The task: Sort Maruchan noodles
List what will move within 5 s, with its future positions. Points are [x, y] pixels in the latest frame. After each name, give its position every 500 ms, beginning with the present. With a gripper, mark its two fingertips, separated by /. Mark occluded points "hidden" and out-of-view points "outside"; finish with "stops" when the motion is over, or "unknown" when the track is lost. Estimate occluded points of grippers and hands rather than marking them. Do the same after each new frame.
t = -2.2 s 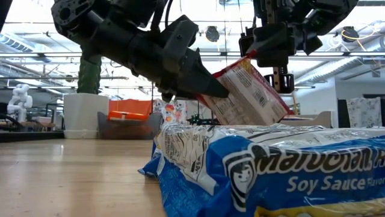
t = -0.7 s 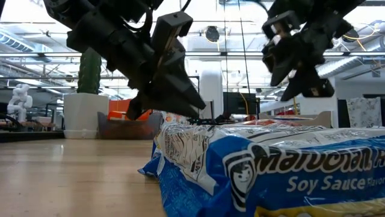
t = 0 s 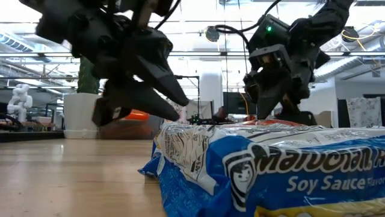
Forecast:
red Maruchan roast beef ramen packet: [263, 139] [260, 138] [249, 137] [245, 133] [248, 121] [247, 101] [250, 73] [255, 38] [257, 29] [257, 31] [255, 28]
blue Maruchan soy sauce ramen packet: [278, 175] [278, 175] [274, 177] [269, 180] [266, 182] stops
robot's left gripper: [178, 117]/[185, 103] [177, 128]/[185, 118] [189, 122]/[196, 112] [190, 120]/[197, 110] [195, 112]/[203, 100] [208, 96]/[219, 75] [218, 74]/[232, 47] [236, 40]/[244, 10] [241, 28]/outside [242, 30]/[244, 14] [242, 27]/[244, 10]
robot's right gripper: [261, 115]/[276, 138] [254, 118]/[266, 148] [256, 123]/[261, 137] [253, 106]/[256, 116] [255, 96]/[255, 96] [245, 66]/[245, 66] [246, 38]/[246, 38] [250, 9]/[250, 9] [243, 4]/[243, 4] [238, 10]/[238, 15] outside/[239, 20]

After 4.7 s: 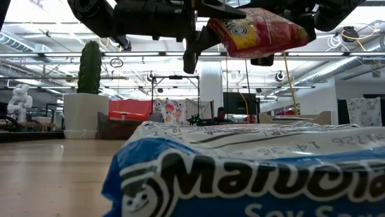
red Maruchan roast beef ramen packet: [257, 33] [252, 25] [248, 18] [249, 23] [250, 24] [254, 23] [262, 11] [269, 1] hidden hidden hidden
robot's left gripper: [241, 32]/[244, 16] [239, 13]/outside [236, 18]/[237, 3] [237, 22]/[238, 7] [237, 25]/[239, 10] [236, 33]/[239, 7] [232, 35]/[236, 11] [224, 18]/outside [173, 47]/[179, 26] [149, 56]/[154, 34] [130, 60]/[131, 38]
robot's right gripper: [233, 10]/[233, 27] outside/[255, 22] [258, 1]/[260, 30] [244, 4]/[245, 32] [244, 15]/[244, 28] [247, 16]/[247, 27] [262, 1]/[262, 13] outside outside outside outside

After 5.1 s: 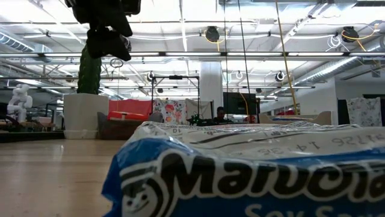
robot's left gripper: [129, 60]/[129, 36] [133, 58]/[138, 34] [136, 56]/[145, 31] [130, 59]/[143, 36] [133, 66]/[146, 47] [145, 67]/[158, 50] [137, 61]/[149, 39] [115, 48]/[123, 18] [91, 41]/[98, 6] [81, 44]/[86, 11] [79, 49]/[81, 19]
robot's right gripper: outside outside outside outside outside outside outside outside [310, 32]/[290, 71] [305, 97]/[280, 121] [313, 135]/[289, 150]

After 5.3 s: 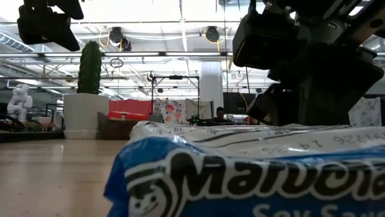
blue Maruchan soy sauce ramen packet: [265, 182] [262, 181] [245, 166] [214, 128] [202, 106] [199, 103] [201, 104] [202, 106] [204, 103] [206, 99] [221, 43]
robot's left gripper: [78, 50]/[80, 20] [77, 50]/[81, 20] [78, 50]/[82, 19] [96, 56]/[104, 30] [137, 51]/[145, 19] [164, 86]/[154, 49] [180, 99]/[169, 66] [179, 102]/[178, 87] [182, 100]/[182, 87] [182, 94]/[180, 82] [199, 45]/[199, 30]
robot's right gripper: [303, 136]/[284, 148] [305, 138]/[302, 140] [266, 129]/[266, 129] [222, 84]/[222, 84] [211, 61]/[211, 61] [205, 50]/[205, 50] [206, 51]/[206, 51] [206, 52]/[206, 52] [205, 51]/[205, 51] [208, 28]/[212, 43] outside

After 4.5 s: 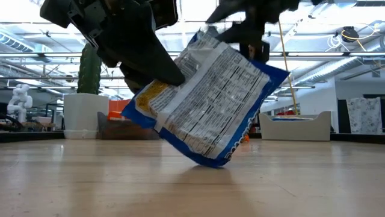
blue Maruchan soy sauce ramen packet: [206, 99] [221, 43] [226, 38] [228, 35] [228, 36] [229, 36] [230, 39] [232, 41] [250, 49] [268, 58] [289, 75]
robot's left gripper: [182, 94]/[180, 82] [199, 45]/[199, 30] [210, 31]/[210, 18] [211, 39]/[212, 27] [211, 37]/[211, 24] [211, 42]/[213, 28] [206, 42]/[212, 13] [172, 59]/[178, 43] [167, 69]/[178, 54] [165, 71]/[179, 58] [165, 72]/[179, 58]
robot's right gripper: [208, 28]/[212, 43] outside outside outside/[230, 19] [233, 10]/[227, 40] [231, 19]/[228, 31] [225, 18]/[224, 29] [231, 25]/[232, 34] [246, 29]/[247, 32] [265, 50]/[265, 49] [290, 73]/[291, 70]

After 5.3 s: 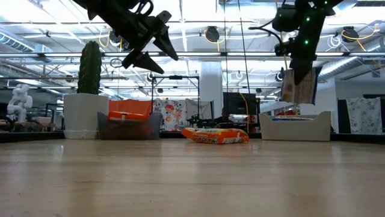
blue Maruchan soy sauce ramen packet: [300, 86] [306, 98] [300, 101] [299, 108] [298, 113] stops
robot's left gripper: [164, 72]/[178, 59] [164, 73]/[177, 60] [164, 73]/[177, 61] [168, 71]/[180, 55] [172, 64]/[181, 42] [172, 61]/[178, 37] [159, 72]/[163, 52] [164, 80]/[169, 69] [163, 96]/[170, 87] [164, 98]/[172, 90] [166, 97]/[171, 91]
robot's right gripper: [296, 82]/[297, 79] [303, 95]/[304, 92] [296, 99]/[296, 94] [293, 103]/[296, 100] [286, 82]/[296, 85] [270, 49]/[281, 62] [263, 64]/[268, 68] [281, 96]/[281, 96] [292, 109]/[292, 109] [296, 111]/[296, 111] [292, 108]/[292, 108]

